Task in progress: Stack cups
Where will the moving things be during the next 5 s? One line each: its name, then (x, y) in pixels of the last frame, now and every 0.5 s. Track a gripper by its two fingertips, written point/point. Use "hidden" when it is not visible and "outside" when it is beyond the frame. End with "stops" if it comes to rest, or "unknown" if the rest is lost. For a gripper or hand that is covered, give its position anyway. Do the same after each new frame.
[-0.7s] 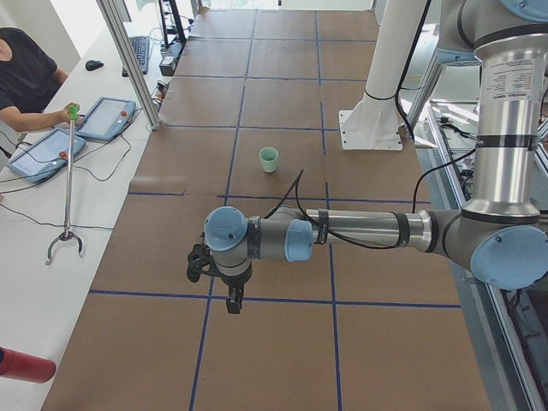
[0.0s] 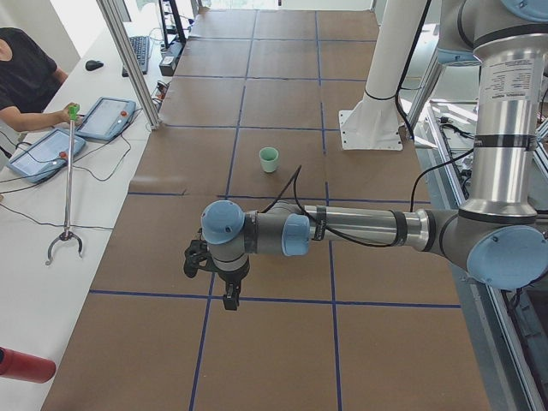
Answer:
light green cup: hidden hidden (261, 231) (261, 231) (261, 231) (261, 227) (261, 221) (260, 189) (260, 156) (263, 142) (267, 144)
robot gripper: (230, 309)/(232, 302) (235, 283)/(236, 276) (239, 257)/(240, 250) (253, 253)/(253, 247) (266, 254)/(266, 247) (266, 245)/(266, 240) (265, 234)/(265, 230) (265, 199)/(266, 196) (265, 163)/(267, 160) (267, 147)/(269, 144) (271, 149)/(273, 145)

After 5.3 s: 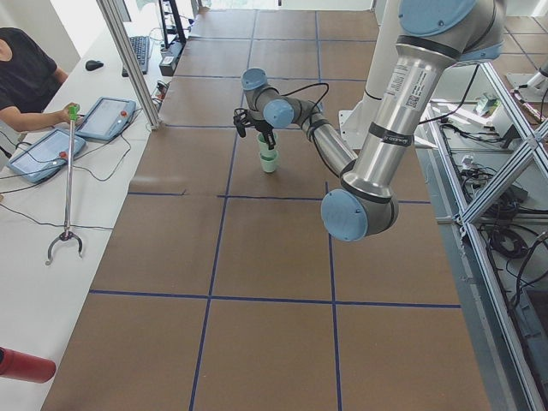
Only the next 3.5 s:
light green cup: (267, 145) (268, 150) (269, 155) stops
robot gripper: (271, 149)/(273, 146) (258, 160)/(260, 155) (246, 170)/(246, 165) (228, 222)/(230, 216) (220, 271)/(222, 265) (222, 307)/(224, 300) (223, 322)/(225, 315) (223, 321)/(225, 314)

